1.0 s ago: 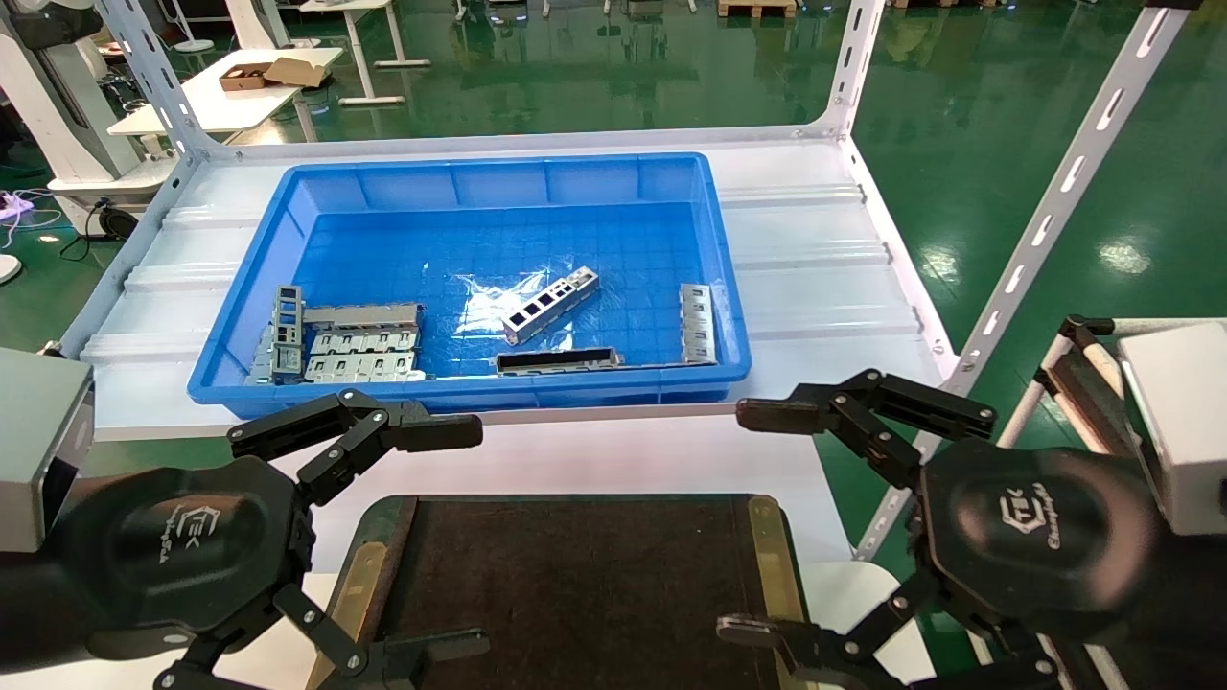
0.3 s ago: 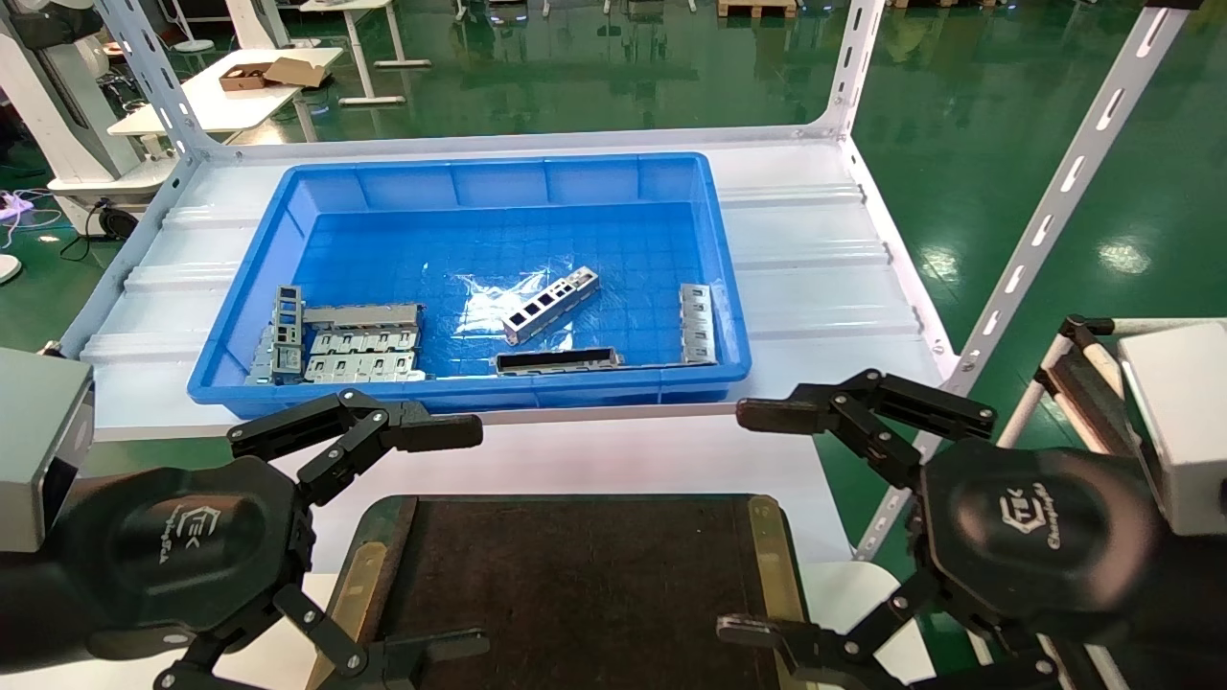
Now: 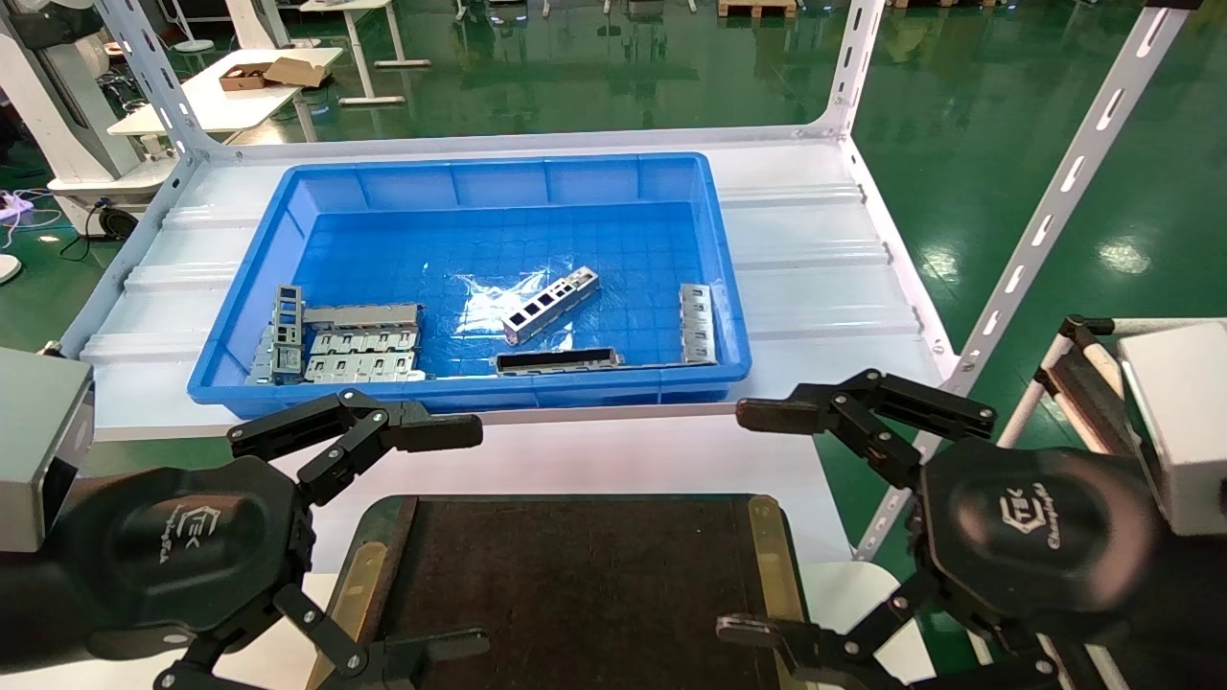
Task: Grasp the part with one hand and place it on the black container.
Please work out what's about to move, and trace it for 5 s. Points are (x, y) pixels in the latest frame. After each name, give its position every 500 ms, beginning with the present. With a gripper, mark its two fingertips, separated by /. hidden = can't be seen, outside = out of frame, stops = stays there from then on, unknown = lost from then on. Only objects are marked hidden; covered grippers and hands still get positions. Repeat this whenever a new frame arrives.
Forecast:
perforated silver metal bracket: (550, 305) (550, 305) (550, 305) (550, 305) (550, 305) (550, 305) (551, 306) (558, 315) (561, 319) (569, 333) (598, 381)
robot's left gripper: (475, 598)/(470, 441) (494, 550)/(480, 410) (535, 424)/(502, 326) (580, 320)/(533, 259) (601, 297)/(553, 250) (594, 316)/(546, 270) (588, 330)/(543, 289) (585, 324)/(553, 296) (576, 313)/(562, 301) (573, 267)/(562, 260) (592, 238)/(580, 231)
robot's right gripper: (791, 602)/(794, 442) (791, 602)/(794, 442) (791, 602)/(794, 442) (791, 602)/(794, 442) (791, 602)/(794, 442) (791, 602)/(794, 442) (787, 596)/(791, 445) (772, 570)/(776, 461) (761, 533)/(763, 490) (759, 516)/(760, 505) (759, 514)/(760, 507)

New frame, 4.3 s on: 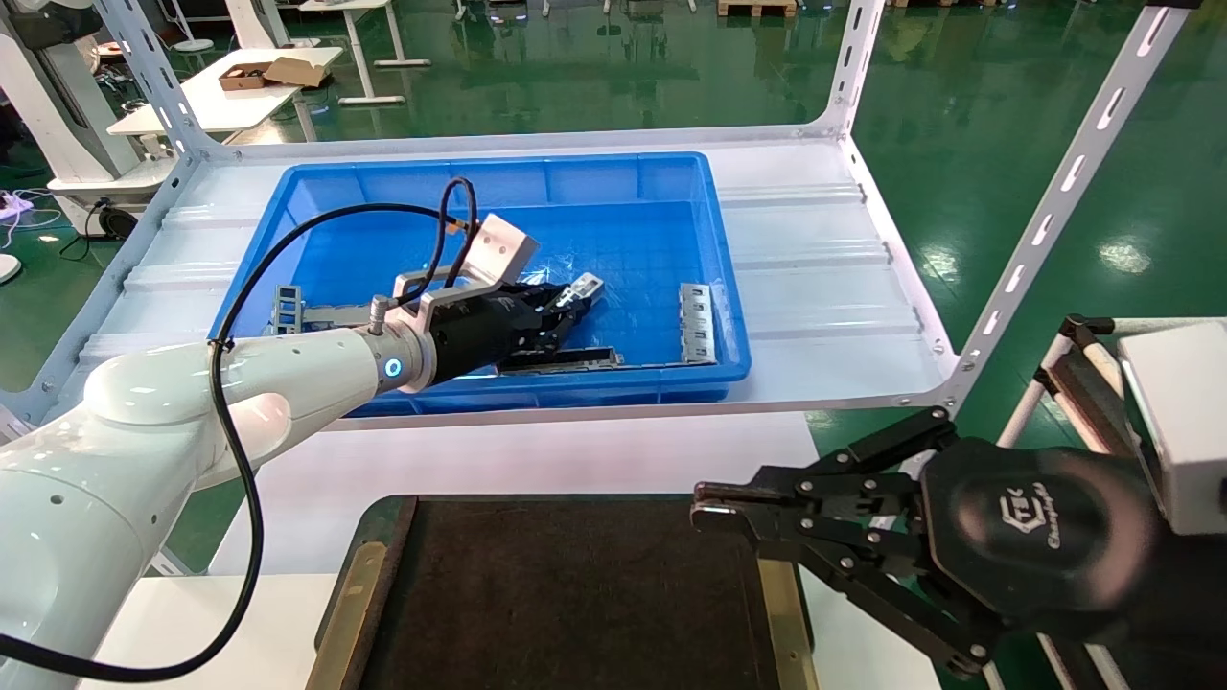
perforated silver metal bracket: (558, 314) (587, 362) (615, 409) (644, 456) (624, 493) (603, 529) (583, 565) (570, 570) (558, 575) stops
robot's left gripper: (572, 290)/(561, 282) (584, 242)/(573, 235) (611, 259)/(600, 251) (657, 443)/(648, 430) (634, 556)/(622, 549) (601, 553)/(589, 551) (586, 540)/(574, 540) (568, 540)/(556, 540) (560, 551)/(547, 552) (558, 559)/(545, 560) (569, 552)/(550, 553)

